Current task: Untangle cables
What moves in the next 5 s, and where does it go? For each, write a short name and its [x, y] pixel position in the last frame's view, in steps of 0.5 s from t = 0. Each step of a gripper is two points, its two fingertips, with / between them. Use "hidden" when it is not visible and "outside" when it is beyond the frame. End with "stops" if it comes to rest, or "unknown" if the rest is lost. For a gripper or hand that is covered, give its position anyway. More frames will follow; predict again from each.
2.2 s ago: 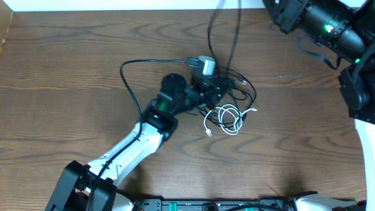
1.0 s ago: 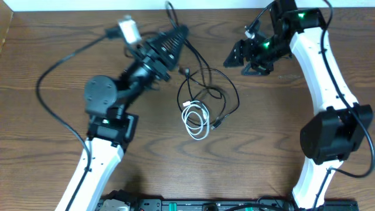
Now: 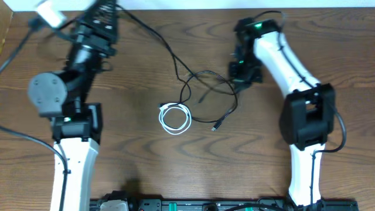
white cable: [175, 118] [180, 115] [180, 116] [179, 116] [180, 117] [244, 92] [265, 85] [266, 82] [266, 80] [265, 78] [264, 77]
long black cable: [158, 50] [144, 53] [144, 53] [144, 53] [144, 53] [161, 49] [167, 60] [185, 62] [203, 64] [213, 67] [210, 71]
short black USB cable: [210, 98] [221, 95] [221, 95] [220, 96] [220, 95] [290, 70] [308, 64] [295, 61] [283, 58] [265, 64] [239, 85]
robot's left gripper: outside outside outside outside [93, 6]/[93, 6] [83, 15]/[84, 14] [98, 34]/[99, 34] [142, 65]/[143, 64] [160, 90]/[161, 90] [167, 92]/[167, 92] [164, 91]/[170, 91]
robot's right gripper: [240, 89]/[241, 89] [273, 84]/[280, 87] [238, 102]/[251, 103] [242, 112]/[254, 113] [251, 106]/[251, 106] [328, 67]/[328, 67] [342, 46]/[342, 46] [307, 28]/[307, 28] [307, 23]/[307, 23] [273, 44]/[273, 44] [252, 53]/[264, 50]

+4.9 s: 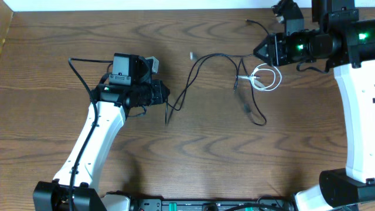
white cable: [264, 77] [264, 78] [264, 78] [264, 78] [263, 77] [260, 83] [270, 84] [276, 85] [269, 88] [274, 96] [277, 107]
long black cable: [211, 69] [204, 79] stops
short black USB cable: [243, 82] [221, 98] [221, 98] [221, 98] [221, 98] [221, 96] [225, 95] [228, 95] [226, 94] [228, 96] [227, 98]
robot's left gripper: [165, 92]/[169, 91] [171, 86]/[184, 86] [175, 93]/[190, 94] stops
robot's right gripper: [255, 52]/[264, 50] [266, 58]/[284, 55] [256, 82]/[274, 79] [251, 83]/[267, 77] [255, 85]/[256, 84] [252, 78]/[252, 78] [290, 69]/[290, 69] [272, 67]/[272, 67] [266, 72]/[266, 72] [292, 71]/[292, 71] [260, 92]/[262, 89]

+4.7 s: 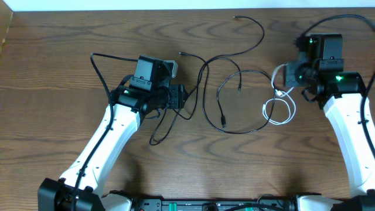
white cable: [279, 101] [275, 111] [275, 111] [276, 112] [276, 113] [266, 111] [255, 110] [270, 110] [311, 104] [344, 110] [320, 128]
short black USB cable: [230, 97] [224, 98] [224, 98] [224, 98] [224, 98] [223, 97] [221, 97] [224, 97] stops
robot's right gripper: [287, 70]/[287, 70] [297, 84]/[297, 84] [269, 83]/[284, 79] [249, 103]/[261, 99] [259, 105]/[259, 105] [247, 78]/[247, 78] [270, 73]/[270, 73] [330, 76]/[330, 76] outside outside [338, 94]/[339, 94]

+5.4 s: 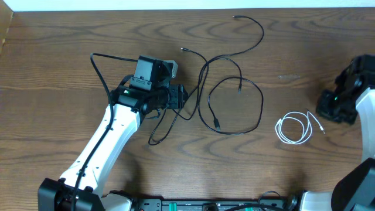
white cable: [296, 127] [296, 127] [296, 127] [297, 126] [301, 121] [311, 113] [343, 106] [371, 114] [371, 118] [371, 121] [371, 121]
robot's left gripper: [173, 95]/[188, 95] [173, 95]/[187, 96] [173, 95]/[187, 96] [173, 95]/[187, 96] [173, 95]/[187, 96] [173, 95]/[187, 96] [173, 96]/[187, 96] [172, 97]/[187, 97] [172, 97]/[187, 98] [172, 97]/[187, 98] [150, 96]/[175, 97]
robot's right gripper: [321, 114]/[324, 115] [302, 125]/[318, 134] [298, 136]/[312, 145] [309, 129]/[310, 131] [313, 130]/[313, 130] [340, 100]/[340, 100] outside outside outside outside [273, 80]/[291, 82]

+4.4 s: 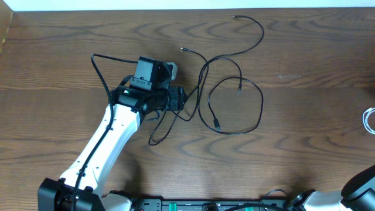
long black cable: [203, 80] [199, 83] [196, 85] stops
short black USB cable: [224, 97] [224, 97] [224, 97] [224, 97] [225, 97] [228, 95] [239, 81] [265, 58] [302, 70] [284, 75] [267, 80]
robot's left gripper: [172, 97]/[187, 98] [154, 97]/[176, 98] [132, 97]/[160, 95] [129, 105]/[158, 102] [116, 108]/[143, 99] [117, 108]/[144, 99] [118, 108]/[145, 99] [119, 108]/[146, 99] stops
robot's right gripper: outside [290, 76]/[305, 81] [239, 94]/[260, 91] [199, 95]/[220, 89] [198, 89]/[219, 89] [204, 91]/[207, 91] [226, 75]/[226, 75] [320, 41]/[320, 41] [341, 59]/[341, 59] [272, 60]/[272, 60] [255, 64]/[256, 65]

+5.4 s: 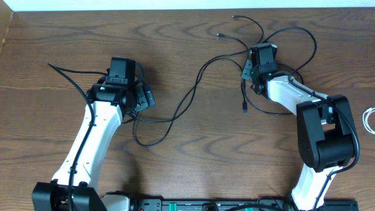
short black USB cable: [264, 79] [261, 80] [261, 80] [261, 80] [261, 80] [261, 76] [261, 79] [288, 76] hidden hidden [373, 145]
robot's right gripper: [250, 66]/[258, 69] [244, 64]/[258, 70] [244, 56]/[261, 62] [240, 66]/[258, 73] [242, 67]/[253, 72] [243, 70]/[244, 71] [243, 75]/[243, 75] [280, 68]/[280, 68] outside outside outside

